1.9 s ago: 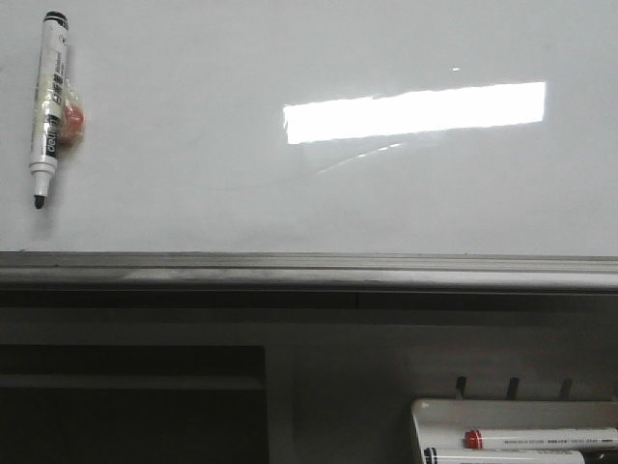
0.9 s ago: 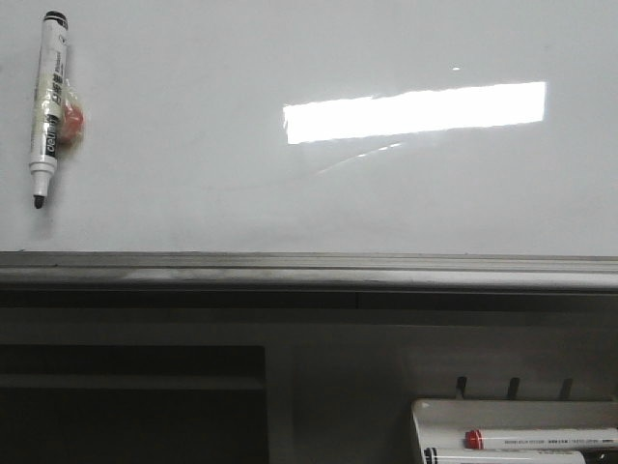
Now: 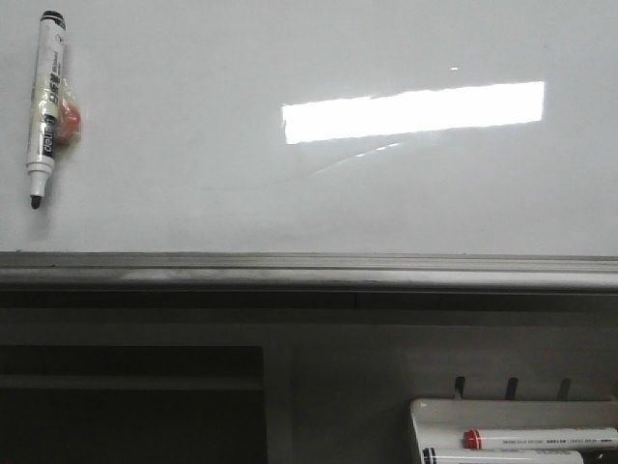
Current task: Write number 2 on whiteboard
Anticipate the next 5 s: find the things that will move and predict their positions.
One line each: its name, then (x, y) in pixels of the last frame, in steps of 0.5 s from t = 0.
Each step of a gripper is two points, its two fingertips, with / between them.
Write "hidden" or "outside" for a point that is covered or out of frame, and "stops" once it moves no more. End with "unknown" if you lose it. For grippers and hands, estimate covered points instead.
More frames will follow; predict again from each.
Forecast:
white marker with taped red magnet: (49, 108) (49, 108) (49, 108) (49, 108) (49, 108) (49, 108) (65, 99) (91, 61) (129, 40) (182, 91) (183, 104)
left gripper: outside outside outside outside (81, 128)/(48, 106) (74, 142)/(47, 93) (78, 144)/(50, 98) (91, 113)/(62, 94) (111, 108)/(86, 75) (144, 168)/(126, 122) (147, 178)/(129, 130)
right gripper: outside outside outside outside outside outside outside outside outside (241, 41)/(256, 48) (162, 66)/(193, 77)

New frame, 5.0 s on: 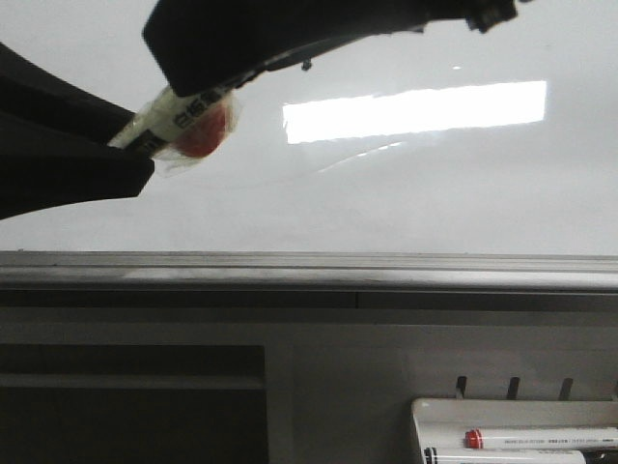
white marker with taped red magnet: (183, 104) (187, 83) (214, 26) (229, 15) (224, 21) (244, 72) (275, 129) (343, 145) (330, 128) (272, 100) (240, 82)
left gripper: (147, 178)/(129, 130) (124, 150)/(103, 104) (33, 34)/(10, 0) outside outside outside outside outside outside (229, 151)/(190, 84) (224, 165)/(182, 108)
right gripper: (162, 66)/(193, 77) (203, 37)/(222, 46) (245, 0)/(264, 0) (257, 0)/(273, 0) (247, 0)/(263, 0) (261, 41)/(276, 45) (287, 90)/(302, 99) (360, 108)/(374, 115) (350, 84)/(367, 92) (292, 48)/(312, 58) (261, 28)/(282, 36)

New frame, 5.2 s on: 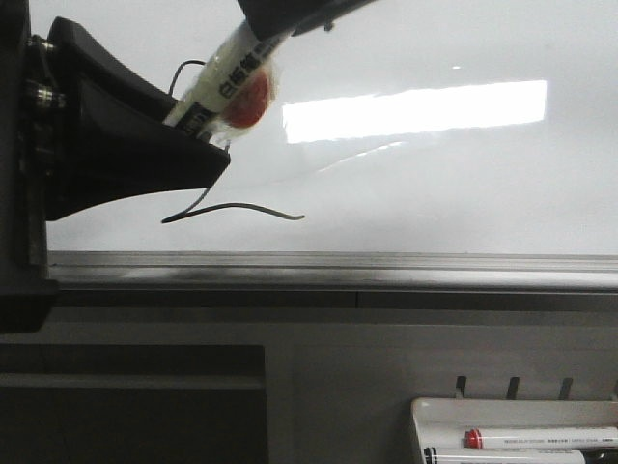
white marker with taped red magnet: (227, 75) (137, 30) (50, 102) (56, 107) stops
left gripper: (222, 170)/(179, 118) (166, 112)/(114, 82) (87, 164)/(76, 73) (100, 158)/(77, 71) (79, 108)/(46, 42) (27, 43)/(0, 0) outside outside outside outside outside

